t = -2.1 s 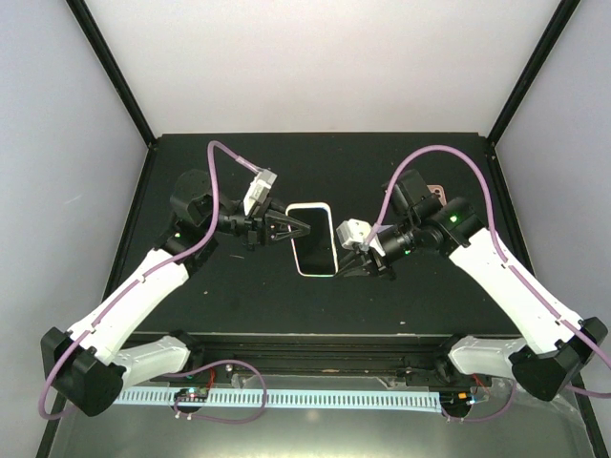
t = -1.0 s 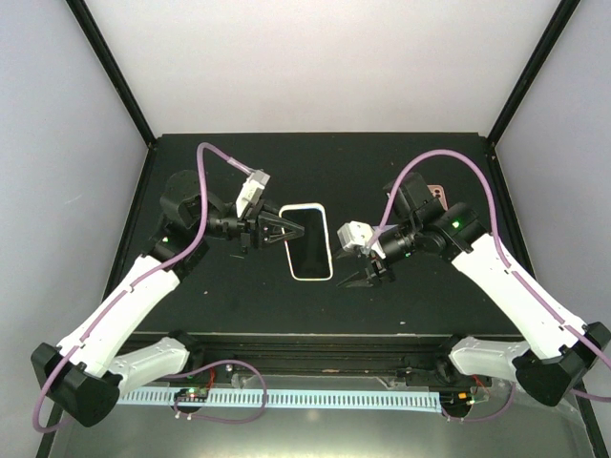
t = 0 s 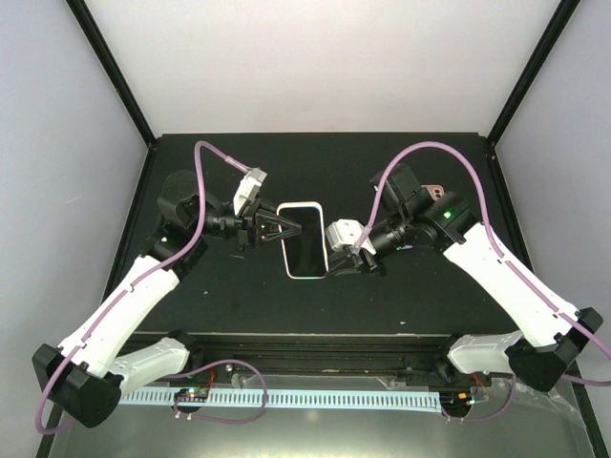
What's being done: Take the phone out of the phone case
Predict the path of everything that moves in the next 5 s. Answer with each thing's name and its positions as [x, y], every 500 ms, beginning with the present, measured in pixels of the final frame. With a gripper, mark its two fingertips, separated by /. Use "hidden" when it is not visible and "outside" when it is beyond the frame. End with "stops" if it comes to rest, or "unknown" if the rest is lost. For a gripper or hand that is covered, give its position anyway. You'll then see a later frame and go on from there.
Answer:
right gripper: [325, 276]/[327, 264] [324, 272]/[327, 260] [324, 268]/[327, 256] [326, 266]/[328, 255] [332, 264]/[332, 250] [335, 265]/[334, 245] [333, 274]/[331, 251] [327, 279]/[327, 259] [326, 277]/[328, 265] [325, 278]/[327, 270] [322, 265]/[324, 258]

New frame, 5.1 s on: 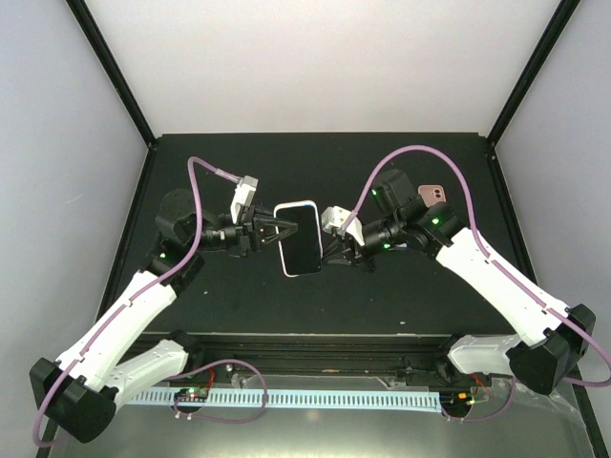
blue phone with black screen: [298, 239] [297, 237] [296, 231] [304, 227] [317, 232] [327, 248] [329, 250] [331, 245] [331, 243] [330, 238] [330, 233]
beige phone case: [298, 239] [297, 237] [296, 231] [304, 227] [318, 232] [328, 248] [330, 250] [331, 245] [331, 243] [328, 240] [324, 237]
left gripper: [298, 226]/[295, 231] [296, 225]/[294, 229] [294, 221]/[291, 226] [307, 204]/[300, 195] [308, 208]/[296, 219] [326, 239]/[324, 257] [338, 251]/[343, 264] [343, 249]/[348, 261] [342, 247]/[348, 258] [334, 244]/[339, 252] [325, 241]/[331, 245]
right gripper: [322, 261]/[323, 255] [321, 259]/[321, 242] [322, 248]/[319, 232] [327, 244]/[324, 232] [334, 247]/[333, 238] [340, 256]/[340, 248] [343, 255]/[341, 247] [344, 246]/[342, 239] [345, 243]/[343, 235] [342, 242]/[341, 234] [339, 242]/[339, 234]

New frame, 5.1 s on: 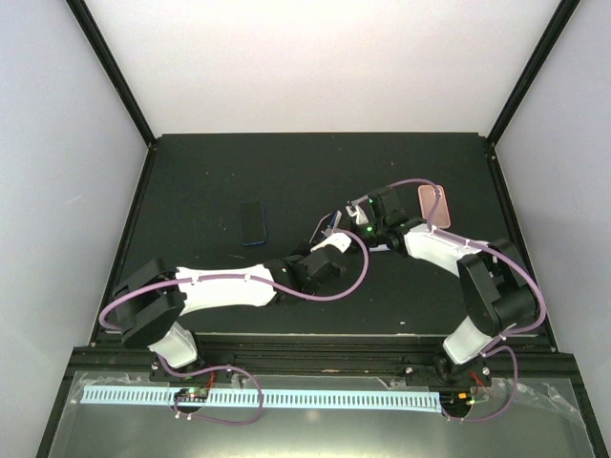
blue phone with black screen: [329, 232] [311, 207] [278, 218] [273, 220] stops
beige phone case: [323, 236] [349, 227] [381, 198] [383, 194] [383, 192] [384, 192] [388, 183] [392, 184] [402, 187] [401, 201] [398, 211]
left gripper: [323, 240]/[328, 243] [302, 220]/[308, 222] [275, 226]/[282, 229] [299, 230]/[305, 235] [329, 233]/[334, 241] [333, 227]/[338, 236] [296, 265]/[303, 269] [300, 292]/[308, 294] [305, 299]/[311, 302] stops
right gripper: [338, 241]/[338, 234] [352, 239]/[354, 234] [385, 213]/[387, 209] [387, 210]/[389, 206] [386, 208]/[388, 205] [387, 208]/[388, 204] [395, 193]/[397, 189] [399, 193]/[399, 187] [409, 194]/[408, 188] [410, 208]/[409, 203] [406, 217]/[406, 212]

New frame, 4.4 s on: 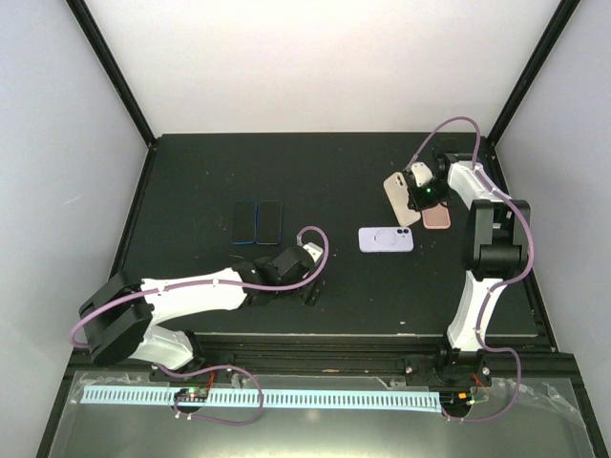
beige phone case: [402, 199] [399, 209] [398, 214] stops
phone in lavender case: [386, 239] [382, 246] [382, 247] [382, 247] [382, 247] [379, 248] [371, 251] [363, 255] [363, 257] [362, 268] [344, 291]
left gripper: [306, 300]/[313, 303] [308, 300]/[315, 304] [308, 302]/[315, 306] [305, 304]/[313, 307] [303, 304]/[311, 307] [304, 300]/[308, 306] [307, 290]/[302, 304] [311, 280]/[295, 303] [309, 281]/[293, 304] [311, 298]/[294, 319] [310, 305]/[304, 323]
right gripper: [411, 207]/[410, 201] [406, 216]/[406, 211] [405, 221]/[406, 208] [418, 239]/[403, 229] [419, 257]/[402, 245] [409, 265]/[395, 252] [391, 266]/[383, 251] [373, 266]/[371, 250] [362, 269]/[366, 250] [362, 282]/[368, 262] [348, 304]/[353, 284]

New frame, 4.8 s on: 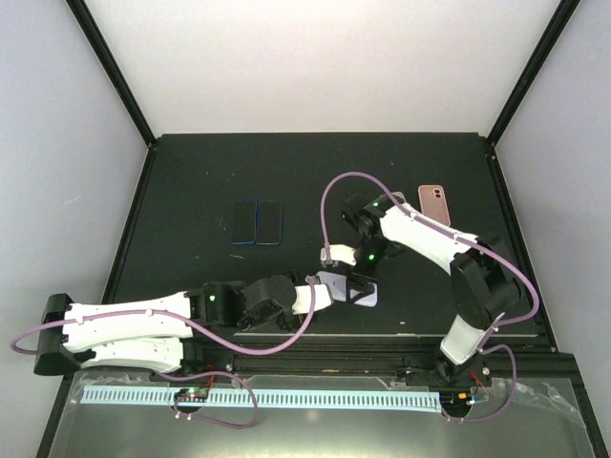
phone in lavender case: [347, 289] [340, 293] [334, 296] [326, 286] [319, 272] [323, 269] [328, 273] [330, 277] [327, 283] [323, 287] [322, 291]
left gripper: [307, 307]/[300, 327] [315, 301]/[312, 316] [322, 294]/[324, 305] [313, 287]/[315, 296] [304, 279]/[306, 285] [312, 280]/[310, 286] [318, 284]/[312, 279] [324, 285]/[316, 278] [325, 287]/[320, 292] [319, 292]/[316, 296] [318, 296]/[315, 300]
right gripper: [349, 303]/[357, 282] [346, 305]/[348, 286] [342, 306]/[339, 290] [348, 279]/[344, 268] [353, 251]/[349, 239] [345, 253]/[347, 238] [343, 258]/[346, 255] [344, 263]/[347, 259] [344, 269]/[343, 258] [343, 272]/[338, 256] [340, 273]/[337, 263]

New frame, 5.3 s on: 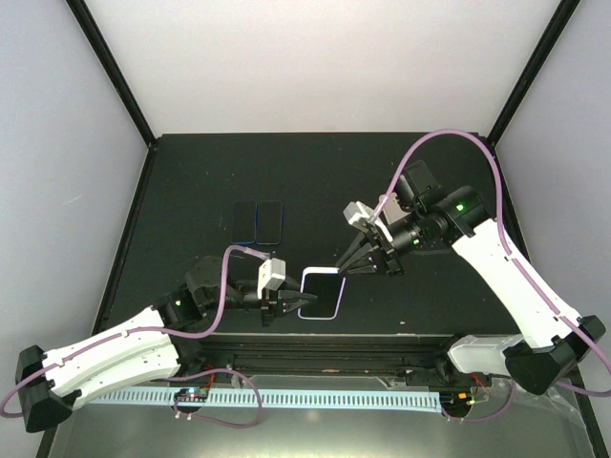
phone in lavender case: [322, 293] [317, 292] [315, 292] [313, 293] [312, 294] [310, 291] [307, 274] [305, 260] [313, 269] [318, 274] [307, 277]
left gripper: [318, 298]/[314, 302] [314, 298]/[310, 302] [311, 298]/[308, 302] [310, 299]/[307, 302] [309, 300]/[305, 303] [308, 298]/[304, 301] [307, 282]/[303, 286] [306, 269]/[303, 274] [312, 277]/[309, 282] [316, 280]/[313, 284] [305, 283]/[303, 288]
right gripper: [339, 273]/[337, 266] [334, 274]/[331, 268] [329, 272]/[326, 267] [331, 274]/[327, 263] [335, 276]/[330, 258] [339, 280]/[334, 256] [337, 288]/[335, 265] [336, 295]/[337, 273] [341, 300]/[343, 289] [347, 307]/[348, 301] [346, 308]/[338, 285]

